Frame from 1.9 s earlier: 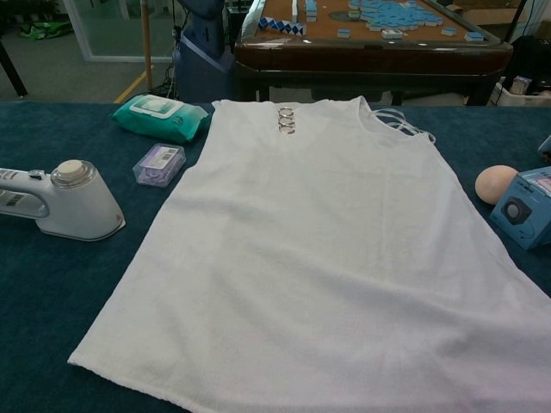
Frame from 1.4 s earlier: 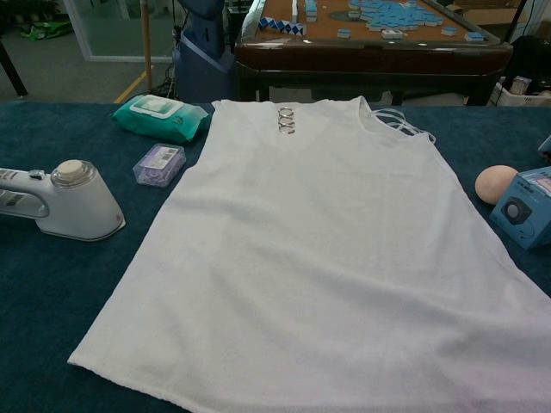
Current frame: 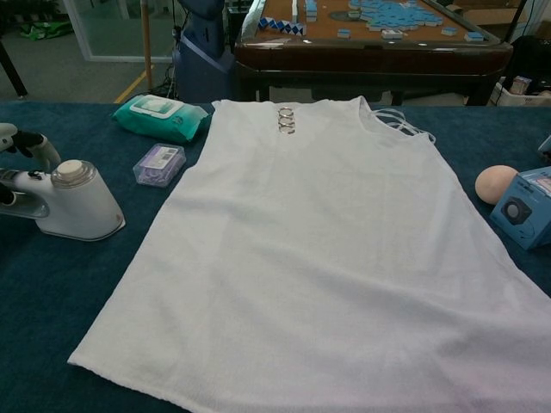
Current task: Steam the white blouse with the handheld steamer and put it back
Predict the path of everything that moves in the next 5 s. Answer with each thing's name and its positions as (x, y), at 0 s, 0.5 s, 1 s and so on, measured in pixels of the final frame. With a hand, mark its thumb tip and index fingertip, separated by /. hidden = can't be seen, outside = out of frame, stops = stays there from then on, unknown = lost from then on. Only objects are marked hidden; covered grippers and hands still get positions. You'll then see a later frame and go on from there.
white handheld steamer: (65, 200) (70, 200) (80, 199) (89, 188) (102, 166) (139, 153) (177, 165) (202, 188) (207, 200) (190, 190) (202, 189)
left robot hand: (26, 196)/(59, 165) (39, 196)/(61, 174) (52, 196)/(68, 173) (58, 188)/(73, 163) (66, 169)/(82, 141) (101, 152)/(118, 121) (143, 160)/(158, 130) (171, 180)/(185, 152) (178, 190)/(192, 164) (163, 183)/(176, 157) (173, 181)/(186, 153)
right robot hand: outside outside outside outside outside (440, 232)/(369, 219) (376, 297)/(310, 278) (373, 327)/(309, 304) (376, 338)/(311, 314) stops

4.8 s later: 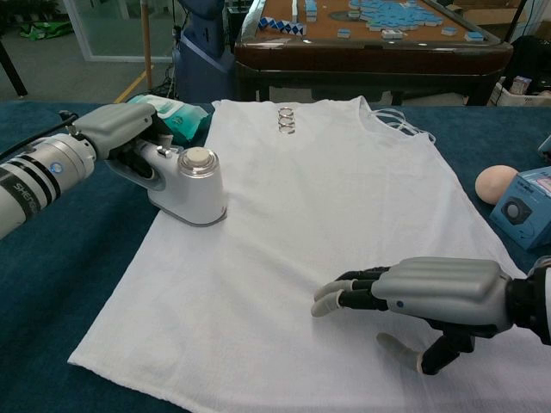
white handheld steamer: (179, 182) (236, 199) (247, 219) (232, 204) (199, 185) (165, 176) (159, 193) (152, 213) (135, 198) (102, 179) (64, 183)
left robot hand: (152, 176)/(164, 149) (205, 189)/(220, 160) (220, 209)/(232, 182) (206, 198)/(216, 170) (174, 180)/(183, 152) (139, 172)/(150, 143) (129, 185)/(144, 154) (122, 203)/(139, 171) (104, 191)/(120, 159) (68, 176)/(82, 143) (29, 181)/(44, 147)
right robot hand: (379, 336)/(313, 313) (380, 340)/(313, 316) (385, 341)/(317, 316) (386, 339)/(319, 314) (390, 341)/(324, 317) (400, 344)/(333, 321) (405, 343)/(337, 319) (409, 341)/(341, 317) (408, 333)/(338, 302) (438, 272)/(362, 222) (514, 168)/(441, 94)

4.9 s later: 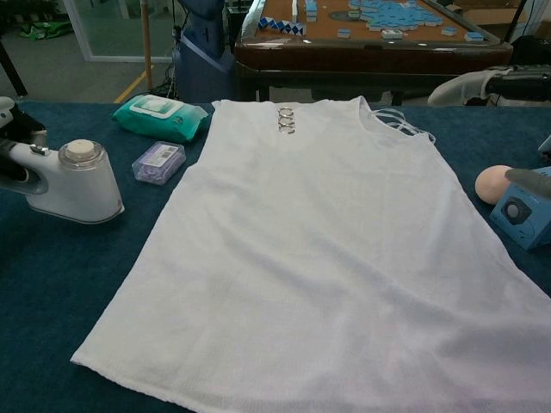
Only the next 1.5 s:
white handheld steamer: (64, 180) (67, 194) (69, 200) (69, 200)
left robot hand: (28, 178)/(39, 146) (34, 195)/(65, 152) (31, 201)/(49, 126) outside
right robot hand: (507, 174)/(430, 102) (544, 144)/(484, 63) (549, 138)/(523, 55) outside

